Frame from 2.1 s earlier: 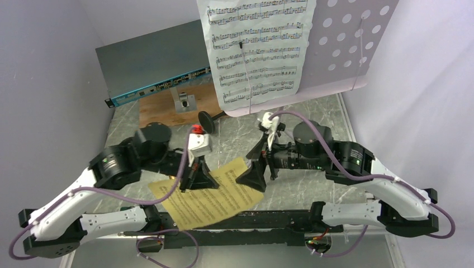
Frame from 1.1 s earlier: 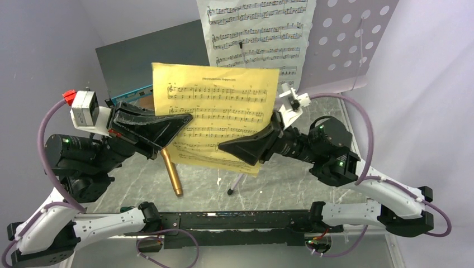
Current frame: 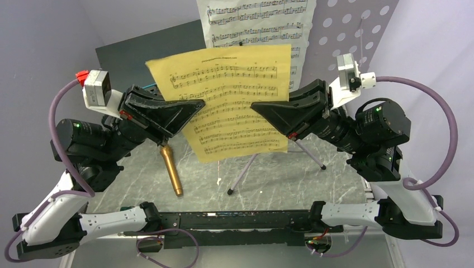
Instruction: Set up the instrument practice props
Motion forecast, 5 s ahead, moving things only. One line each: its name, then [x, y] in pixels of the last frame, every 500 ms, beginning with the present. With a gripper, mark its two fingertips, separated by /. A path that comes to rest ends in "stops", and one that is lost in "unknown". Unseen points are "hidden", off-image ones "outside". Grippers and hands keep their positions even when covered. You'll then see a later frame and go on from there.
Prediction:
yellow sheet music: [227, 101] [252, 86] [284, 61] [309, 49] [320, 49] [317, 49] [310, 49] [310, 49] [311, 47] [316, 47] [322, 48]
robot's left gripper: [205, 99]/[205, 99] [221, 91]/[221, 93] [261, 69]/[261, 69] [279, 52]/[279, 52] [296, 61]/[296, 61] [293, 61]/[293, 61] [290, 61]/[290, 61] [290, 61]/[290, 61] [290, 61]/[290, 61] [298, 60]/[298, 60] [299, 59]/[299, 59]
robot's right gripper: [253, 102]/[254, 100] [275, 84]/[276, 83] [307, 73]/[330, 60] [375, 70]/[401, 71] [353, 63]/[374, 64] [352, 50]/[376, 51] [345, 61]/[370, 61] [347, 58]/[368, 58] [354, 53]/[364, 53] [360, 53]/[362, 53] [360, 55]/[362, 55]

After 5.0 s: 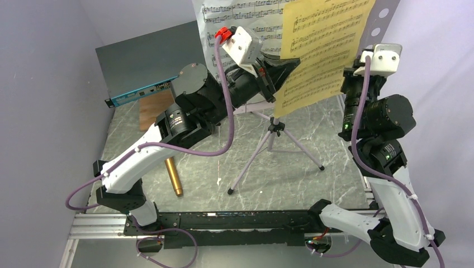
yellow sheet music: [322, 48] [322, 45] [326, 44] [346, 46] [349, 49] [347, 51] [346, 49] [345, 41] [340, 42] stops
robot's left gripper: [299, 59]/[299, 59] [299, 57]/[299, 57] [303, 55]/[303, 55] [321, 54]/[321, 54] [327, 57]/[327, 57] [323, 55]/[323, 55] [320, 52]/[323, 56] [310, 49]/[329, 72] [282, 54]/[297, 86] [208, 134]/[209, 170] [207, 169]/[222, 180]
robot's right gripper: [360, 55]/[361, 55] [360, 62]/[362, 62] [358, 63]/[360, 63] [356, 63]/[358, 63] [351, 63]/[352, 63] [350, 65]/[352, 64] [344, 65]/[352, 65] [340, 76]/[361, 73] [321, 102]/[348, 93] [277, 158]/[292, 144] [261, 165]/[274, 165]

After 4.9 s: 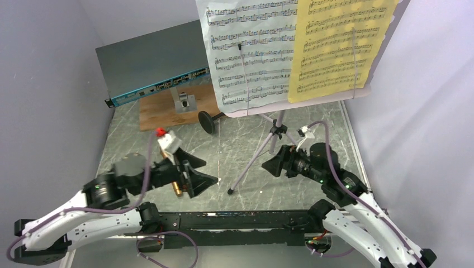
yellow sheet music: [339, 42] [339, 42] [339, 42] [341, 38] [344, 31] [346, 22] [349, 14] stops
pink tripod music stand: [297, 76] [297, 76] [297, 76] [300, 71] [304, 65] [308, 56] [313, 47] [315, 45] stops
white sheet music: [255, 49] [255, 49] [255, 49] [260, 44] [267, 37] [275, 29] [284, 21] [287, 19] stops
robot's left gripper: [206, 162]/[218, 178] [216, 180]/[232, 184] [226, 181]/[237, 186] [233, 180]/[237, 182] [240, 171]/[244, 173] [248, 159]/[250, 161] [256, 146]/[258, 148] [259, 142]/[262, 144] [235, 144]/[251, 152] [195, 147]/[215, 146] [197, 136]/[216, 130]
robot's right gripper: [262, 164]/[276, 163] [260, 163]/[273, 165] [259, 163]/[273, 164] [262, 162]/[277, 163] [275, 149]/[292, 153] [277, 145]/[296, 150] [280, 145]/[299, 150] [283, 146]/[302, 150] [281, 145]/[301, 150] [259, 143]/[279, 145] [265, 140]/[284, 142]

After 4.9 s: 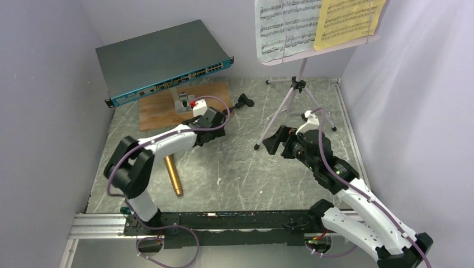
black microphone stand: [223, 113] [224, 115] [216, 134] [229, 138] [239, 140] [245, 146] [252, 151] [257, 155] [247, 156] [234, 152] [233, 151]
robot's left gripper: [198, 137]/[217, 131] [201, 127]/[207, 124] [188, 146]/[192, 144] [206, 167]/[209, 165] [234, 158]/[235, 155] [242, 166]/[242, 164] [243, 172]/[244, 166] [190, 161]/[207, 154] [170, 169]/[188, 160] [168, 172]/[187, 163] [162, 177]/[181, 165]
robot's right gripper: [264, 140]/[283, 142] [267, 142]/[286, 145] [260, 146]/[279, 147] [253, 156]/[263, 146] [272, 152]/[286, 143] [244, 147]/[249, 135] [240, 143]/[242, 139] [262, 145]/[267, 144] [242, 137]/[247, 137] [230, 141]/[236, 142] [217, 160]/[238, 152]

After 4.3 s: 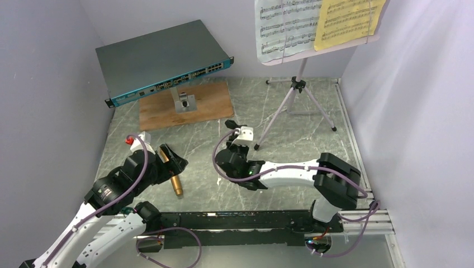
gold microphone: [171, 169] [171, 169] [171, 169] [170, 168] [170, 151] [171, 135] [176, 125] [180, 125] [184, 125] [188, 126] [189, 129]
robot's left gripper: [168, 170]/[186, 161] [164, 177]/[184, 166] [160, 176]/[176, 162] [166, 170]/[172, 166] [146, 134]/[151, 132] [171, 128]/[176, 133] [168, 118]/[182, 123] [184, 119]/[196, 116] [182, 120]/[195, 115] [185, 120]/[194, 118] [179, 116]/[189, 118]
robot's right gripper: [232, 139]/[237, 140] [217, 151]/[239, 147] [229, 183]/[245, 168] [235, 185]/[251, 171] [216, 170]/[232, 153] [166, 163]/[177, 147] [187, 168]/[191, 161] [212, 164]/[218, 158] [205, 156]/[212, 150] [206, 166]/[220, 148] [239, 147]/[256, 126]

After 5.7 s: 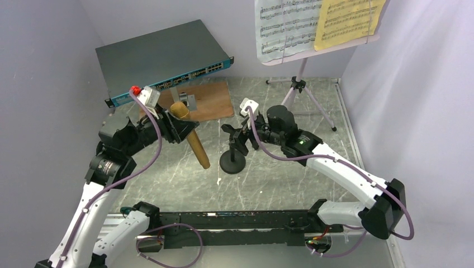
gold microphone: [190, 133] [194, 121] [208, 113] [224, 121] [221, 121] [229, 120] [228, 121] [224, 122] [225, 123] stops
robot's left gripper: [189, 116]/[198, 121] [192, 109]/[200, 116] [208, 94]/[215, 106] [239, 112]/[243, 127] [223, 107]/[228, 121] [245, 107]/[250, 120] [244, 110]/[249, 123] [234, 111]/[240, 123] [235, 111]/[240, 123] [238, 113]/[243, 125] [234, 109]/[244, 126]
robot's right gripper: [229, 144]/[241, 125] [230, 141]/[237, 131] [230, 138]/[234, 132] [230, 138]/[234, 132] [231, 139]/[235, 132] [233, 139]/[237, 133] [231, 144]/[238, 133] [230, 155]/[241, 138] [225, 141]/[228, 134] [225, 142]/[228, 135] [232, 150]/[244, 131]

